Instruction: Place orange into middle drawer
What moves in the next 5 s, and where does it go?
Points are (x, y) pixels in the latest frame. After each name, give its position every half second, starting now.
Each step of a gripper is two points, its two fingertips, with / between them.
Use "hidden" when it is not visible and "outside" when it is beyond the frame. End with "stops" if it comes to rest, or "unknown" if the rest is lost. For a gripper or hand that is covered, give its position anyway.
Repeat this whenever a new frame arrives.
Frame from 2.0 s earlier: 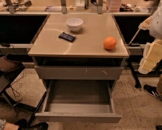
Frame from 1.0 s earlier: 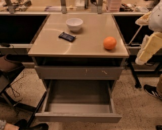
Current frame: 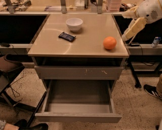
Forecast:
orange: (110, 43) (110, 43) (110, 43) (110, 43) (110, 43) (110, 44) (110, 45) (114, 44) (124, 38) (124, 40) (124, 41)
robot gripper: (122, 15)/(123, 39) (120, 17)/(120, 40) (115, 25)/(114, 44) (111, 32)/(109, 47) (109, 35)/(107, 48) (108, 37)/(106, 47) (107, 38)/(106, 46) (110, 37)/(109, 45) (120, 29)/(118, 41) (121, 29)/(118, 44) (120, 29)/(116, 45)

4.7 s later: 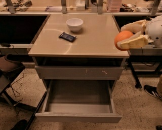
orange: (125, 41) (121, 45) (112, 58) (101, 74) (98, 81) (98, 83) (98, 84) (95, 94) (94, 98) (94, 99) (94, 99)
robot gripper: (121, 29)/(118, 45) (117, 34)/(114, 50) (109, 48)/(105, 64) (99, 66)/(95, 79) (96, 73)/(91, 85) (96, 75)/(92, 87) (97, 77)/(92, 88) (94, 87)/(89, 97) (93, 91)/(88, 101) (94, 92)/(88, 102) (94, 93)/(88, 102)

